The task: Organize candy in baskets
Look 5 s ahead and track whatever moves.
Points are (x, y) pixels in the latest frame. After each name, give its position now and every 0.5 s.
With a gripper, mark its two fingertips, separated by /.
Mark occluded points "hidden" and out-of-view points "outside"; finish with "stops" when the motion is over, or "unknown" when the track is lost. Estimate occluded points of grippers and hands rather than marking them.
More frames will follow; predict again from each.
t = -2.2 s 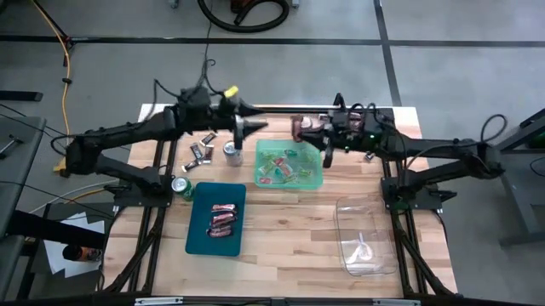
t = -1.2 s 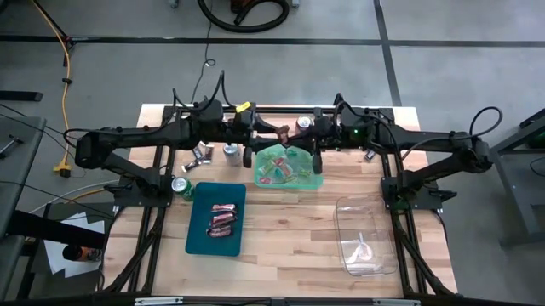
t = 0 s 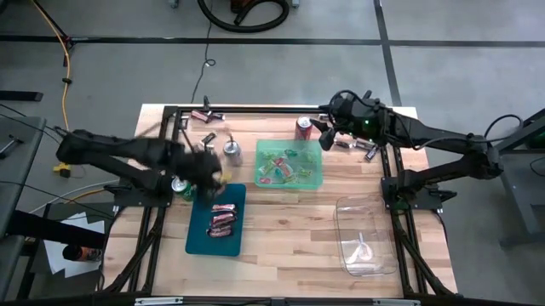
robot's left gripper: (218, 186)/(218, 186) (223, 190)/(223, 190) (227, 198)/(227, 198) (229, 200)/(228, 203) (221, 188)/(222, 198) (243, 114)/(247, 122) (236, 106)/(242, 111) (201, 104)/(209, 99) (197, 117)/(205, 111) (201, 114)/(201, 114) (201, 117)/(202, 116)
robot's right gripper: (311, 120)/(319, 108) (311, 118)/(319, 107) (311, 118)/(319, 107) (311, 119)/(320, 108) (316, 118)/(324, 106) (333, 116)/(344, 108) (333, 116)/(344, 110) (335, 113)/(346, 107) (335, 114)/(346, 108) (337, 116)/(347, 111) (336, 118)/(347, 113)

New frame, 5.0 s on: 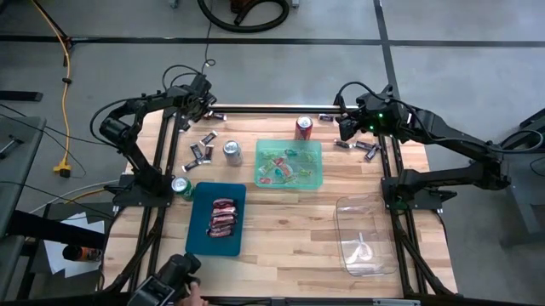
pink-brown wrapped candy bar: (200, 116) (200, 116) (200, 116) (211, 108) (225, 98) (232, 113) (227, 144) hidden hidden hidden hidden
robot's left gripper: (201, 117)/(202, 116) (200, 118)/(204, 113) (198, 121)/(202, 114) (206, 118)/(206, 117) (214, 93)/(214, 93) (228, 120)/(228, 120) (222, 149)/(222, 149) (207, 187)/(207, 187) (213, 238)/(213, 238) stops

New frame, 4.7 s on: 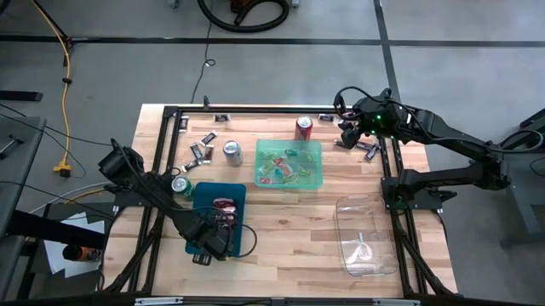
robot's left gripper: (215, 237)/(215, 238) (215, 236)/(214, 240) (216, 226)/(214, 238) (225, 129)/(232, 138) (226, 105)/(233, 113) (223, 106)/(230, 115) (216, 98)/(224, 107) (215, 100)/(223, 108) (214, 100)/(222, 108) (231, 93)/(237, 101) (281, 115)/(281, 126)
robot's right gripper: (339, 125)/(349, 116) (339, 125)/(349, 116) (339, 125)/(349, 116) (338, 124)/(348, 116) (344, 115)/(357, 115) (352, 124)/(364, 127) (353, 124)/(361, 133) (354, 123)/(360, 130) (359, 125)/(360, 125) (325, 111)/(325, 111) (305, 125)/(305, 125)

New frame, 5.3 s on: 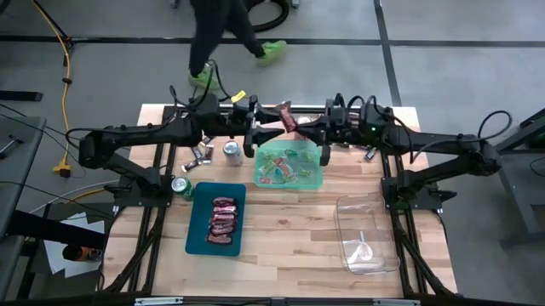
pink-brown wrapped candy bar: (286, 117) (275, 127) (280, 122) (271, 116) hidden hidden hidden hidden (222, 195) stops
robot's left gripper: (285, 118)/(285, 129) (284, 114)/(285, 125) (284, 113)/(285, 121) (278, 113)/(278, 114) (231, 156)/(231, 157) (222, 189)/(222, 190) (228, 191)/(228, 192) (228, 189)/(226, 195) (225, 173)/(224, 184) (245, 120)/(249, 128) (240, 112)/(243, 120)
robot's right gripper: (295, 129)/(295, 129) (285, 137)/(285, 137) (290, 129)/(290, 129) (300, 120)/(303, 112) (318, 108)/(329, 94) (315, 108)/(326, 96) (315, 109)/(326, 97) (315, 110)/(326, 98) (317, 109)/(328, 97) (326, 109)/(338, 101) (344, 102)/(357, 105)

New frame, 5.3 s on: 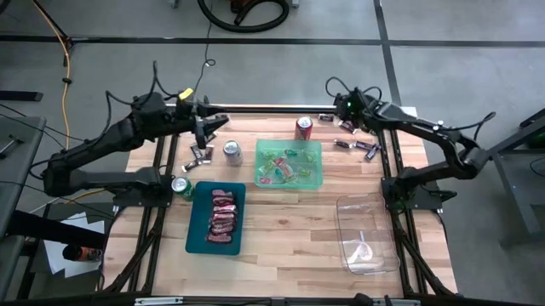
pink-brown wrapped candy bar: hidden hidden hidden hidden hidden (309, 97) (296, 122) (293, 135) (291, 137) (260, 145) hidden
clear plastic basket: (367, 234) (367, 234) (368, 226) (370, 218) stops
robot's left gripper: (224, 109)/(228, 119) (216, 106)/(220, 114) (216, 106)/(220, 115) (215, 106)/(219, 114) (211, 102)/(216, 110) (223, 101)/(226, 108) (273, 123)/(270, 132) (293, 130)/(290, 143) (295, 131)/(293, 141) (270, 128)/(270, 128) (221, 195)/(221, 195)
robot's right gripper: (345, 116)/(357, 123) (343, 112)/(350, 122) (342, 107)/(347, 118) (344, 114)/(347, 120) (347, 118)/(347, 118) (313, 103)/(313, 103) (295, 137)/(295, 137) (294, 146)/(294, 146) (294, 148)/(294, 147) (310, 129)/(314, 118) (319, 115)/(328, 102)

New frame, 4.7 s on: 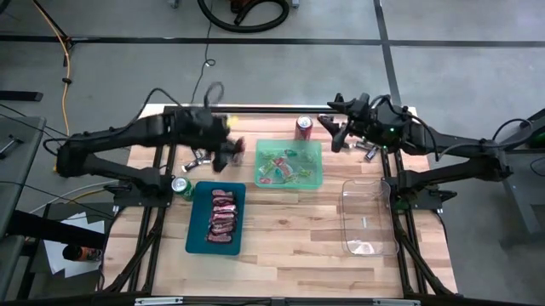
pink-brown wrapped candy bar: (238, 150) hidden hidden hidden hidden (225, 247) stops
robot's left gripper: (240, 149)/(240, 149) (217, 220)/(217, 220) (222, 236)/(222, 236) (219, 243)/(219, 244) (223, 244)/(219, 254) (219, 167)/(222, 177) (202, 145)/(211, 147) (199, 143)/(208, 146) (202, 147)/(212, 147) (205, 149)/(215, 149) (205, 151)/(206, 151)
robot's right gripper: (318, 118)/(327, 104) (319, 115)/(329, 102) (320, 118)/(330, 104) (321, 120)/(330, 106) (321, 120)/(330, 106) (320, 118)/(329, 106) (325, 105)/(335, 99) (327, 107)/(339, 103) (327, 113)/(339, 108) (324, 114)/(336, 109) (322, 117)/(334, 112)

